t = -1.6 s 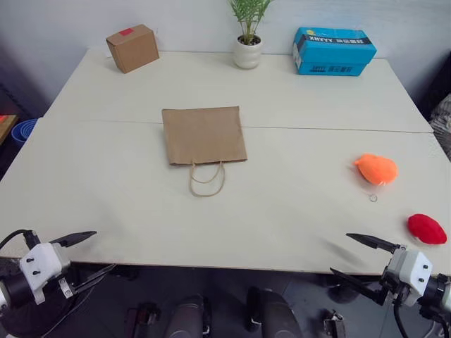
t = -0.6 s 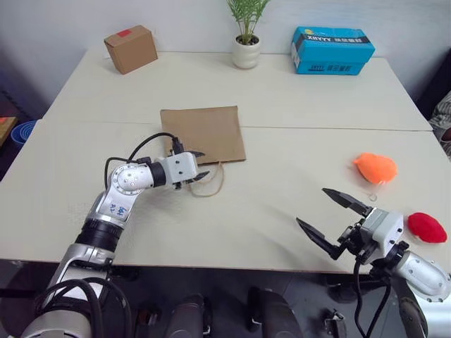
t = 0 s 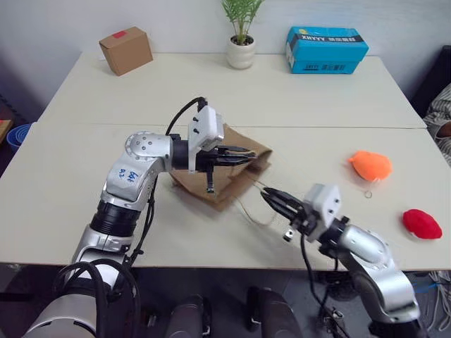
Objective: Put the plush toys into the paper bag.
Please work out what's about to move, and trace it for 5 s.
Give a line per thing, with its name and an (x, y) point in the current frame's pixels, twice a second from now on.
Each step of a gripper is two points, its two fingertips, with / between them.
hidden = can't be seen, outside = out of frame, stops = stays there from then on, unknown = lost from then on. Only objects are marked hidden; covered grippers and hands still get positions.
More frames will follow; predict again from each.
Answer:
brown paper bag: (221, 168) (218, 167) (216, 167) (214, 170) (216, 173) (217, 176) (217, 178) (212, 181) (216, 185) (221, 188) (223, 189)
orange plush toy: (372, 166) (372, 166) (372, 166) (372, 166) (372, 166) (372, 166) (370, 162) (307, 170) (248, 183) (237, 191) (238, 196)
left gripper: (252, 151)/(255, 157) (253, 127)/(255, 132) (253, 103)/(255, 107) (260, 97)/(261, 101) (255, 113)/(256, 116) (251, 128)/(252, 132) (248, 136)/(249, 140) (253, 138)/(255, 141) (263, 141)/(264, 144) (264, 144)/(264, 148) (259, 148)/(260, 151)
right gripper: (264, 187)/(260, 192) (251, 185)/(248, 190) (239, 183)/(235, 189) (229, 182)/(225, 189) (283, 175)/(274, 183) (336, 168)/(323, 178) (366, 161)/(356, 169) (309, 169)/(304, 177) (250, 180)/(245, 188) (289, 194)/(282, 205) (379, 213)/(367, 231)

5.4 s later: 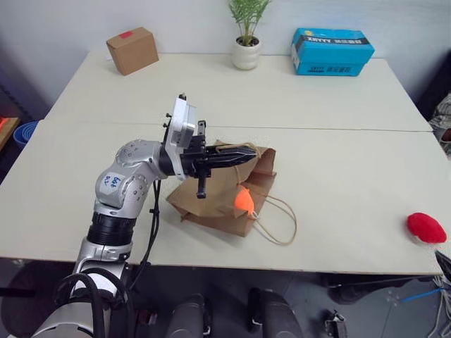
brown paper bag: (224, 190) (225, 191) (221, 189) (230, 189) (226, 189) (220, 190) (217, 190) (219, 188) (211, 181) (210, 187) (214, 185)
orange plush toy: (239, 201) (240, 201) (237, 200) (244, 199) (238, 200) (233, 200) (231, 200) (234, 199) (223, 192) stops
red plush toy: (427, 228) (428, 229) (421, 231) (433, 239) (433, 234) (419, 223) (355, 203) (246, 181) (236, 173) (235, 180) (239, 178)
left gripper: (256, 151)/(256, 154) (259, 151)/(260, 154) (254, 148)/(254, 151) (249, 143)/(249, 146) (253, 146)/(253, 150) (256, 147)/(257, 150) (252, 145)/(253, 148) (253, 145)/(254, 149) (251, 149)/(252, 153) (247, 146)/(247, 150) (246, 144)/(246, 148)
right gripper: (450, 229)/(435, 251) (447, 223)/(412, 235) (377, 208)/(375, 211) (297, 171)/(295, 175) (405, 197)/(386, 215) (420, 216)/(403, 232) (349, 198)/(345, 206) (238, 179)/(235, 185) (237, 171)/(232, 180) (261, 180)/(252, 198) (268, 196)/(262, 204)

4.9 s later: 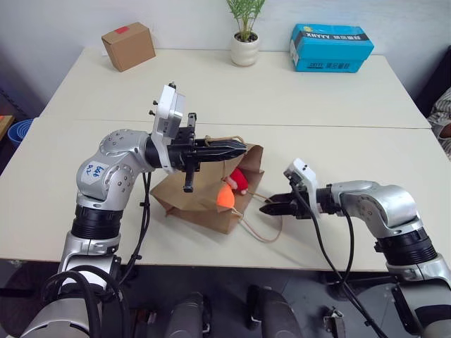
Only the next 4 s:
brown paper bag: (210, 187) (231, 177) (251, 168) (259, 164) (259, 164) (260, 164) (265, 165) (255, 180) (259, 185)
orange plush toy: (221, 195) (236, 186) (252, 177) (258, 174) (258, 174) (258, 174) (261, 175) hidden hidden
red plush toy: (235, 180) (252, 172) (269, 164) (276, 161) (276, 161) (276, 161) (277, 166) hidden hidden
left gripper: (246, 146)/(247, 149) (244, 135)/(245, 144) (242, 125)/(243, 138) (220, 125)/(222, 154) (204, 153)/(209, 184) (229, 164)/(247, 193) (243, 171)/(265, 184) (235, 183)/(240, 185) (233, 180)/(236, 182)
right gripper: (265, 201)/(259, 209) (281, 177)/(277, 183) (297, 153)/(294, 157) (325, 148)/(321, 160) (364, 156)/(347, 186) (365, 182)/(342, 218) (353, 185)/(330, 219) (356, 191)/(331, 225) (375, 213)/(353, 258)

